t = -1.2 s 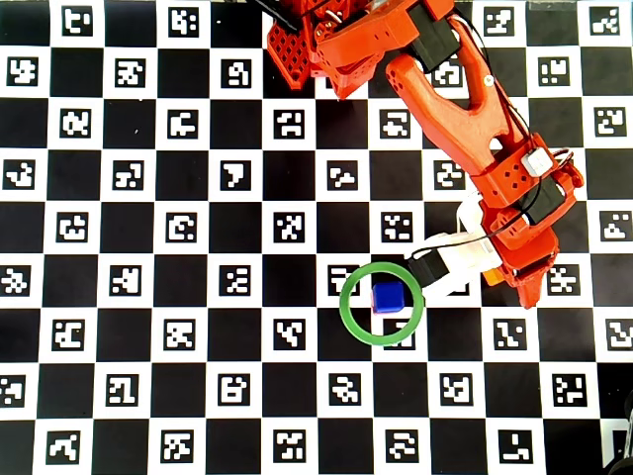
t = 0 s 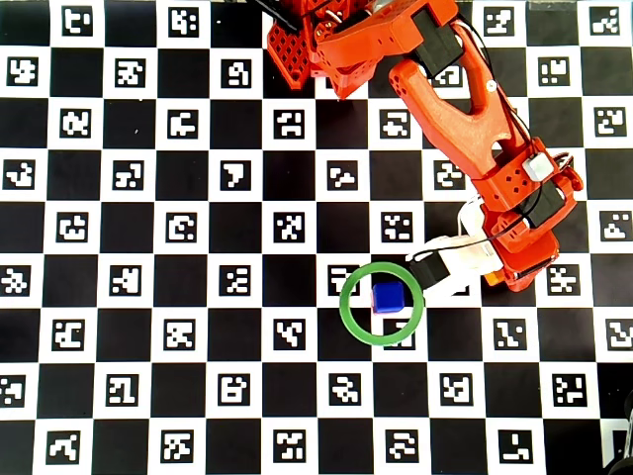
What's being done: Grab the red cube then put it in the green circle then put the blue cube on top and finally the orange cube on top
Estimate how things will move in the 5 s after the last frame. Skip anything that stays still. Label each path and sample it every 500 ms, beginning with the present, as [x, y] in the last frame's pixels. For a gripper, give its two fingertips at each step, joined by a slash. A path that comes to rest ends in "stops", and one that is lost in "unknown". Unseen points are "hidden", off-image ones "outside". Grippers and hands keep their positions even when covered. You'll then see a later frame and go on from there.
orange cube: [497, 270] hidden hidden [450, 273] hidden hidden hidden hidden hidden hidden hidden
red robot gripper: [508, 284]/[491, 258] [506, 280]/[488, 256] [499, 280]/[481, 256] [463, 289]/[447, 260] [433, 297]/[426, 264] [415, 313]/[413, 277] [407, 320]/[405, 284] [406, 320]/[402, 283] [404, 320]/[398, 283] stops

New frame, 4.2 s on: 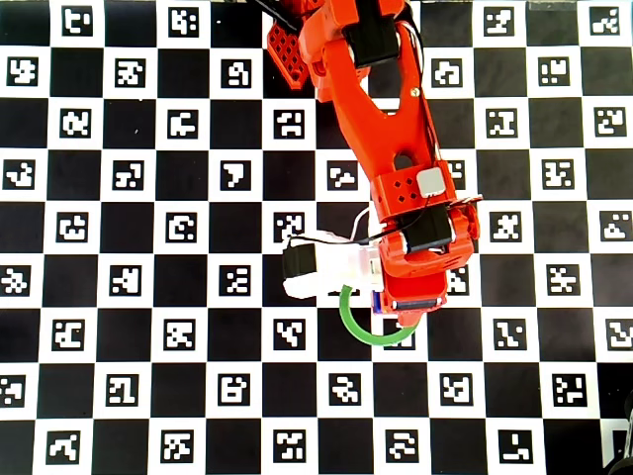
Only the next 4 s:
red robot gripper: [404, 320]/[397, 283] [401, 320]/[395, 283] [399, 320]/[392, 282] [398, 314]/[390, 275] [406, 283]/[387, 240] [414, 251]/[384, 206] [381, 198]/[358, 175] [337, 170]/[328, 164] [330, 176]/[323, 172]

